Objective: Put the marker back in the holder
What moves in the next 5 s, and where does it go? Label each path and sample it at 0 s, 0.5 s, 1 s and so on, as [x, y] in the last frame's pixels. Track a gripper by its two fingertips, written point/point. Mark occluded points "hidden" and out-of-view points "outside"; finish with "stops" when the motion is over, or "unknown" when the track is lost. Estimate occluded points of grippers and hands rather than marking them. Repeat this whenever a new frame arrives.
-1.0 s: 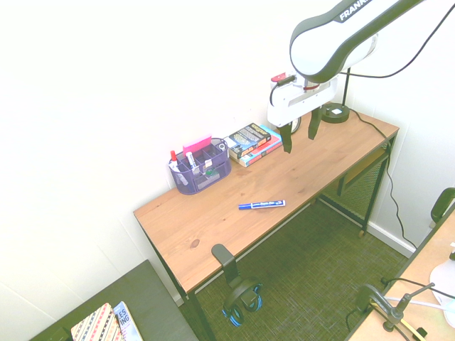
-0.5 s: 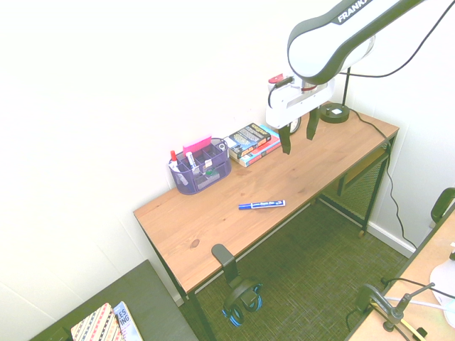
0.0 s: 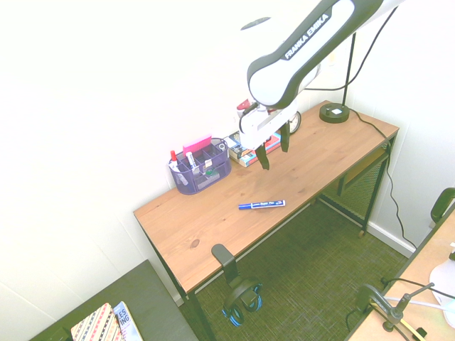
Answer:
blue and white marker: [262, 205] [262, 205] [262, 205] [262, 205] [262, 206] [262, 205] [262, 202] [260, 195] [244, 169] [228, 141] [211, 113]
robot gripper: [267, 170]/[285, 152] [268, 187]/[284, 169] [262, 205]/[276, 185] [258, 210]/[270, 189] [260, 212]/[270, 193] [264, 209]/[269, 199] [266, 206]/[269, 201] [264, 199]/[267, 194] [246, 171]/[250, 168] [228, 142]/[232, 141] [209, 114]/[215, 113]

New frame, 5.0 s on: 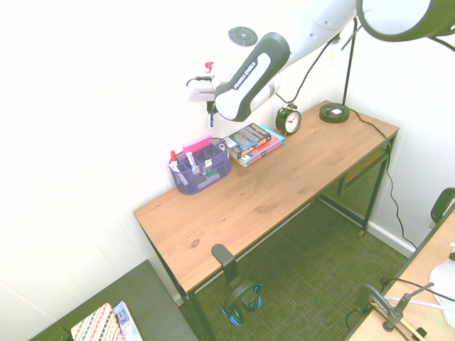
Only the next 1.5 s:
blue and white marker: [211, 113] [212, 120] [214, 128] [217, 131]
robot gripper: [209, 114]/[215, 113] [210, 121]/[216, 120] [211, 128]/[217, 127] [214, 130]/[220, 130]

